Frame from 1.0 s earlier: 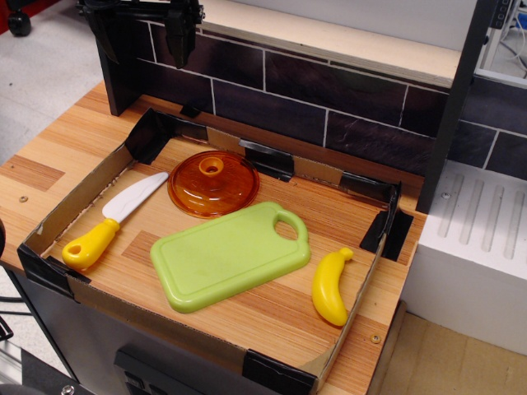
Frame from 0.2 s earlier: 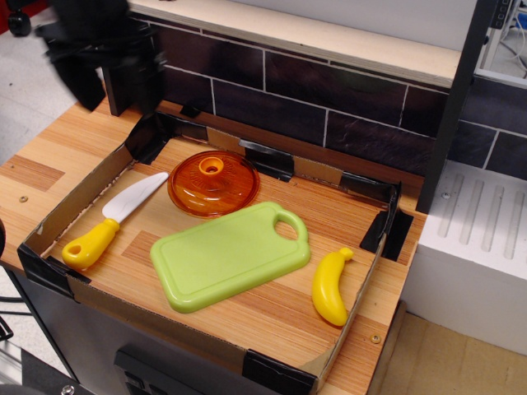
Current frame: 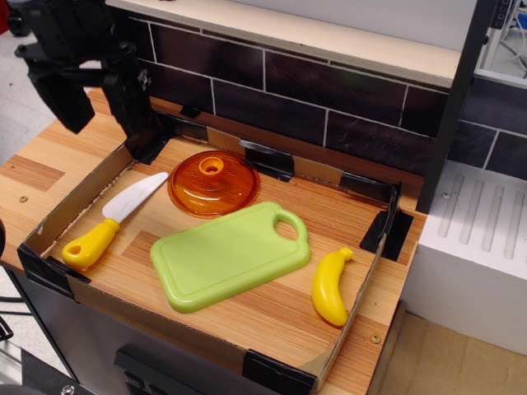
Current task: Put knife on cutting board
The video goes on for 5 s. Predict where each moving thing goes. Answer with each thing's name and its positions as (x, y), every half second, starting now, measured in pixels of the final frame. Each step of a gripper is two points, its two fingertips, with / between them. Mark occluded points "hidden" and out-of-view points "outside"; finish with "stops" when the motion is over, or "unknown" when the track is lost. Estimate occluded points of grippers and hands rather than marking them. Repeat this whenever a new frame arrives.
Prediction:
toy knife with yellow handle: (113, 221) (113, 221) (113, 221) (113, 221) (113, 221) (106, 214) (99, 208) (120, 200) (160, 193) (185, 208) (211, 224)
black robot gripper: (76, 132)/(136, 136) (43, 173)/(110, 176) (45, 206)/(111, 211) (52, 228)/(115, 236) (59, 250)/(119, 262) (62, 242)/(113, 252) (65, 234)/(107, 243) (87, 224)/(122, 237) (122, 211)/(150, 234) (147, 225)/(171, 248) (172, 238)/(193, 262)

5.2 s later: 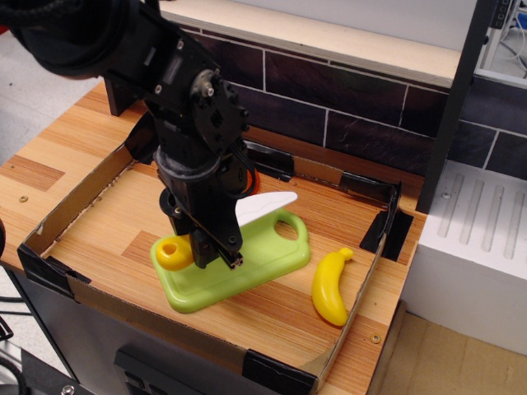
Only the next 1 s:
toy knife with yellow handle: (221, 230) (222, 250) (222, 253)
black robot gripper: (182, 243)/(202, 267) (171, 222)/(206, 259) (155, 173)/(210, 199)

